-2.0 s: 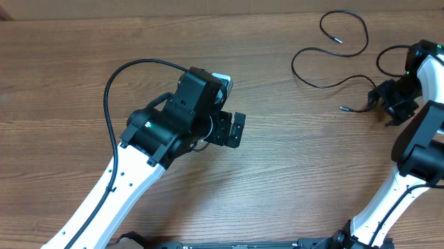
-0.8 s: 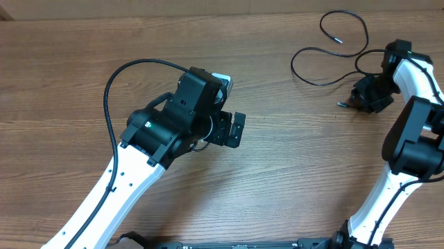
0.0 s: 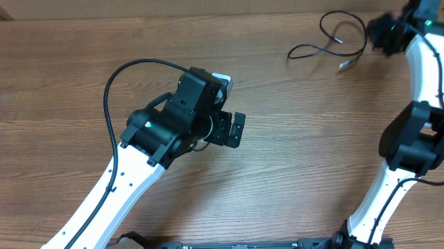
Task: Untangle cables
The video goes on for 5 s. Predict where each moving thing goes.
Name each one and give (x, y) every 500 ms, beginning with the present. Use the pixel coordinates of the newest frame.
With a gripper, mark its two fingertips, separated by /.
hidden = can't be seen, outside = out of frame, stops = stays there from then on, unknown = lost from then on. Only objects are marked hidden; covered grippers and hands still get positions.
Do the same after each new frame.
black cable with silver plugs: (336, 43) (334, 50) (334, 50) (334, 50) (334, 46) (334, 41) (335, 46) (336, 52) (335, 48) (331, 40) (325, 43)
robot's right gripper: (369, 30)/(369, 30) (349, 29)/(365, 48) (330, 53)/(347, 73) (330, 60)/(342, 74) (334, 51)/(334, 52) (338, 18)/(338, 18) (319, 45)/(344, 48) (323, 54)/(351, 65) (339, 53)/(339, 54) (326, 14)/(326, 14) (312, 42)/(317, 41)

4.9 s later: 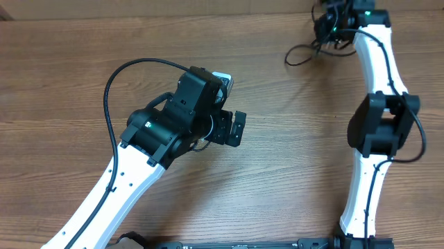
black cable with silver plugs: (324, 42) (329, 48) (330, 49) (330, 49) (330, 49) (330, 49) (329, 48) stops
robot's right gripper: (316, 32)/(317, 32) (309, 47)/(338, 47) (329, 43)/(362, 48) (363, 54)/(383, 67) (358, 71)/(368, 80) (357, 80)/(358, 81) (355, 79)/(356, 80) (331, 64)/(331, 65) (362, 43)/(370, 53) (324, 51)/(330, 54) (316, 66)/(316, 66)

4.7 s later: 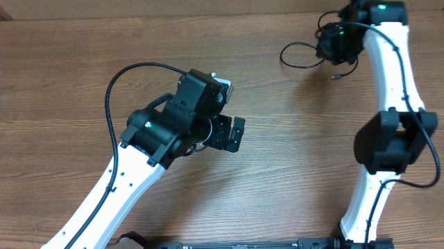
robot's right gripper: (319, 58)/(319, 58) (315, 64)/(315, 64) (314, 68)/(315, 68) (353, 17)/(377, 31) (341, 47)/(363, 61) (325, 63)/(340, 75) (322, 70)/(330, 78) (325, 71)/(325, 71) (320, 69)/(320, 69) (316, 63)/(316, 63) (336, 59)/(336, 59)

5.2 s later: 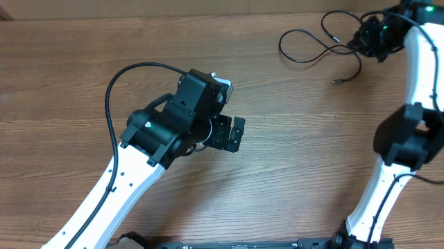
black cable with black plug: (198, 111) (198, 111) (198, 111) (198, 111) (198, 111) (198, 111) (198, 111) (198, 111) (198, 111) (201, 100) (204, 88)
robot's left gripper: (205, 121)/(241, 131) (205, 121)/(241, 131) (205, 121)/(241, 131) (211, 121)/(247, 128) (142, 122)/(176, 106) (128, 135)/(160, 116) (126, 138)/(159, 120) stops
robot's right gripper: (348, 47)/(348, 47) (313, 60)/(313, 60) (293, 66)/(295, 67) (259, 94)/(294, 89) (251, 87)/(285, 90) (232, 76)/(264, 79) (209, 108)/(233, 107) (212, 116)/(228, 115) (212, 119)/(216, 119) (212, 108)/(212, 108) (203, 50)/(203, 50)

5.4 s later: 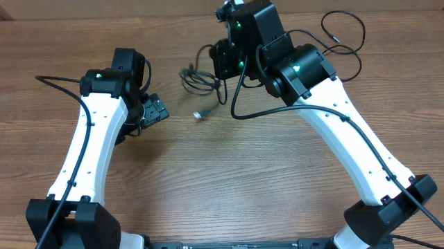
black cable with black plug: (207, 78) (208, 82) (209, 85) (210, 89) (211, 87) (213, 83) (215, 78) (216, 88) (217, 97) (219, 90) (221, 83)
coiled black USB cable: (200, 84) (201, 90) (200, 95) (200, 99) (200, 98) (199, 94) (199, 89) (207, 100) (214, 111) (211, 106) (208, 101)
robot's left gripper: (125, 137)/(158, 119) (125, 137)/(158, 119) (125, 137)/(158, 119) (125, 137)/(158, 119) (125, 137)/(158, 119) (125, 137)/(158, 119) (125, 137)/(158, 119) (125, 137)/(158, 119) (163, 140)/(190, 123) (185, 134)/(217, 129) (195, 119)/(211, 116)
robot's right gripper: (217, 57)/(217, 57) (215, 62)/(215, 62) (223, 65)/(223, 65) (204, 63)/(204, 63) (202, 72)/(202, 72) (213, 82)/(213, 82) (211, 55)/(211, 55) (223, 73)/(223, 73) (217, 73)/(218, 72) (233, 51)/(233, 51) (231, 46)/(231, 46)

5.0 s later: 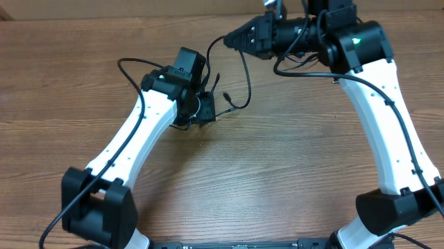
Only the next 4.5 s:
black cable with black plug: (221, 83) (247, 62) (241, 86) (243, 86) (247, 88) (247, 86) (241, 79) (232, 69) (230, 83) (236, 116)
coiled black USB cable: (208, 101) (237, 79) (221, 116) (228, 110) (235, 108) (229, 100) (202, 91) (169, 84) (142, 70) (139, 77)
robot's left gripper: (195, 119)/(211, 116) (196, 120)/(203, 119) (189, 109)/(208, 99) (203, 111)/(221, 106) (210, 100)/(229, 98) (218, 96)/(225, 95) (192, 100)/(192, 100) (150, 85)/(150, 85) (92, 78)/(92, 78) (135, 76)/(135, 76)
robot's right gripper: (231, 46)/(231, 46) (259, 32)/(259, 32) (259, 44)/(259, 44) (258, 49)/(258, 49) (256, 50)/(256, 50) (257, 55)/(257, 55) (262, 54)/(262, 54) (326, 47)/(326, 47) (352, 58)/(352, 58) (318, 54)/(347, 68)

